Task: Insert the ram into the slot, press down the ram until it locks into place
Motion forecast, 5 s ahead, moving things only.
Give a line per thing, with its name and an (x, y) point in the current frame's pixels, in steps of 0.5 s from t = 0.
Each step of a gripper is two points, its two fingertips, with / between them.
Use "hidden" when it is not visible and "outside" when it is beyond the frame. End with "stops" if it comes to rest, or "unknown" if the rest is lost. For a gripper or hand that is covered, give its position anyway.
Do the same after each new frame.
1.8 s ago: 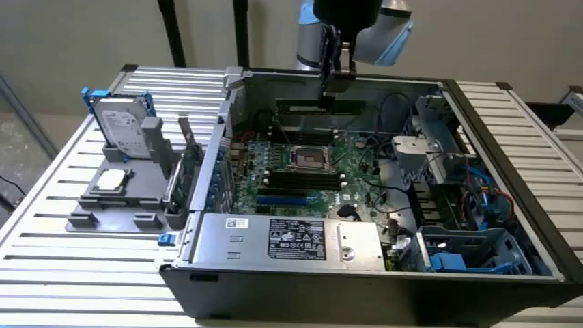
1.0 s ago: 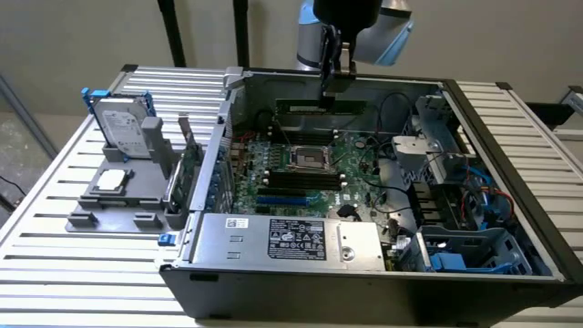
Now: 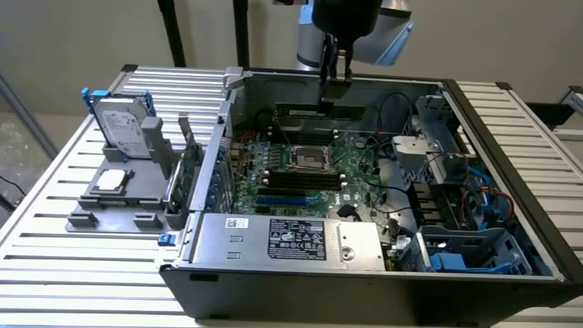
green RAM stick: (320, 112) (318, 116) (317, 120) (315, 125) (314, 129) (314, 133) (313, 138) (313, 142) (312, 147) (311, 152) (310, 157)
gripper: (323, 110)/(323, 111) (321, 115)/(321, 116) (319, 119)/(319, 120) (318, 124)/(319, 125) (318, 128)/(318, 130) (317, 133)/(317, 134) (316, 138)/(316, 139) (316, 142)/(316, 143) (315, 147)/(315, 148) (314, 152)/(314, 153) (314, 156)/(314, 157)

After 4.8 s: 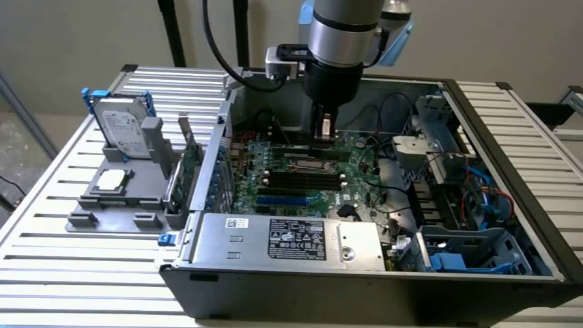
green RAM stick: (311, 155) (310, 159) (309, 164) (309, 169) (308, 172) (308, 174) stops
gripper: (314, 155)/(314, 156) (314, 159)/(314, 160) (313, 163)/(313, 164) (312, 167)/(312, 168) (312, 170)/(312, 171) (311, 174)/(311, 175) stops

